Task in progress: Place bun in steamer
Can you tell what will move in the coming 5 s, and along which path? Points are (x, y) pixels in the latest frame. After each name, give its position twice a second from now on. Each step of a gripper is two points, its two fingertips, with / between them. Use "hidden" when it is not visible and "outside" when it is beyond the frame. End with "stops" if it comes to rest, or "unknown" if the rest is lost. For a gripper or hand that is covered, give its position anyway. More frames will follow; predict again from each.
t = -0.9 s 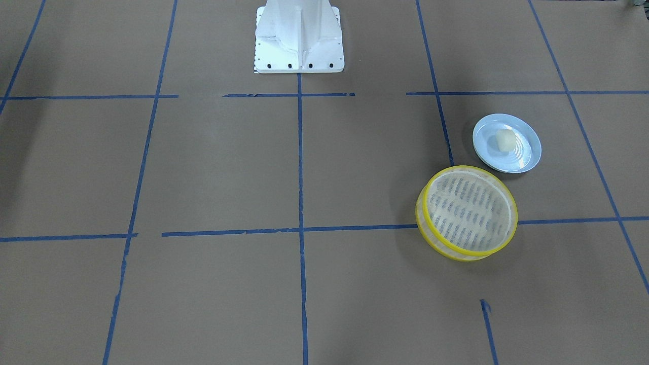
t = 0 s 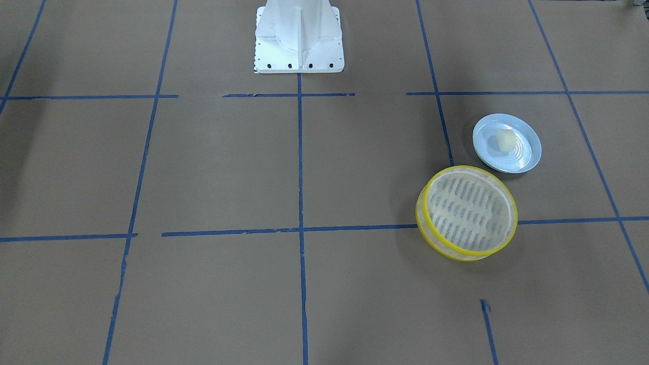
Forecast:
white bun: (505, 141) (505, 141) (505, 141) (505, 141) (505, 141) (505, 141) (505, 141) (509, 141) (513, 141) (516, 156) (499, 179)
robot's left gripper: outside outside (637, 136)/(605, 133) (577, 141)/(547, 140) (537, 138)/(508, 141) (527, 139)/(497, 142) (522, 140)/(495, 142) (514, 141)/(497, 143) (508, 140)/(498, 141) (518, 159)/(506, 160) (494, 203)/(480, 205)

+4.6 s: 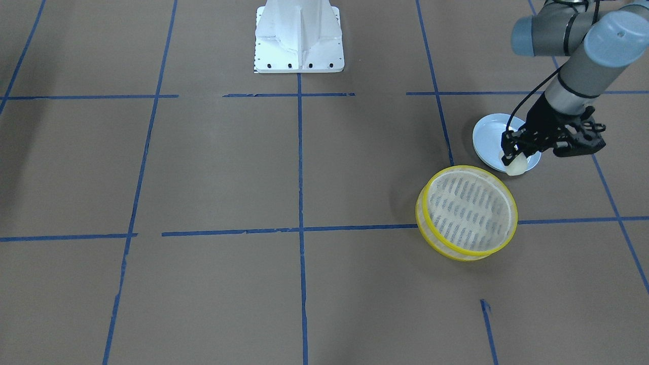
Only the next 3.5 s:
white bun: (516, 164) (492, 185) (468, 206) stops
robot's left gripper: (511, 174)/(499, 176) (484, 208)/(470, 210) (470, 208)/(456, 210) (484, 208)/(455, 211) (577, 212)/(534, 216) outside outside outside

